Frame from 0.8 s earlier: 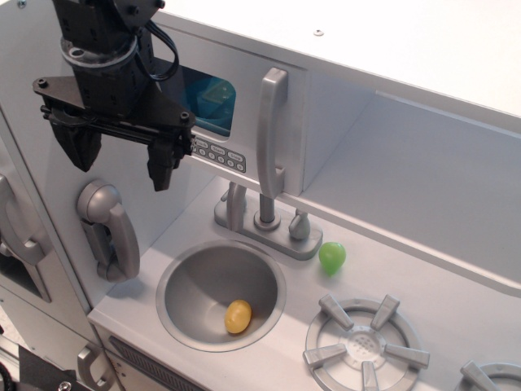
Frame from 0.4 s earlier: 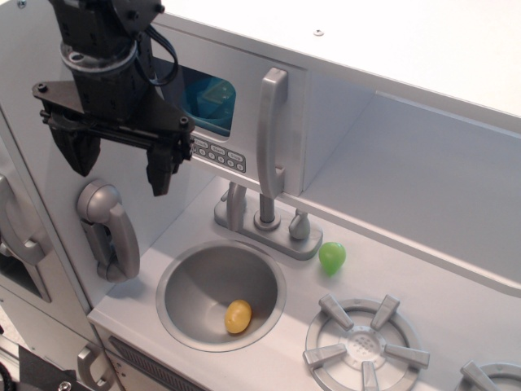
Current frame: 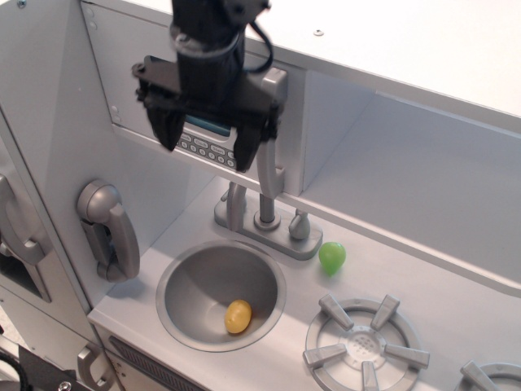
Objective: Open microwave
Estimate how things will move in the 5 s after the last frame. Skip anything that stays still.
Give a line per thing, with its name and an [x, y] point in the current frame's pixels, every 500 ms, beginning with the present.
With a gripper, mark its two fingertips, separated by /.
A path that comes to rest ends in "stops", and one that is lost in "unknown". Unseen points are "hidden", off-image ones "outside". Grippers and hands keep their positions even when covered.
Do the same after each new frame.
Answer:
white microwave door with gray handle: [202, 101] [202, 101] [202, 101] [199, 104] [185, 119] [175, 125] [175, 125] [175, 125] [175, 125] [145, 137] [94, 157]
black robot gripper: [170, 151]/[243, 172] [200, 129]/[271, 147] [236, 117]/[292, 132] [244, 130]/[275, 137] [206, 156]/[232, 165] [150, 180]/[212, 203] [242, 191]/[315, 215] [306, 192]/[388, 215] [264, 152]/[336, 171] [205, 137]/[273, 155] [136, 140]/[203, 157]

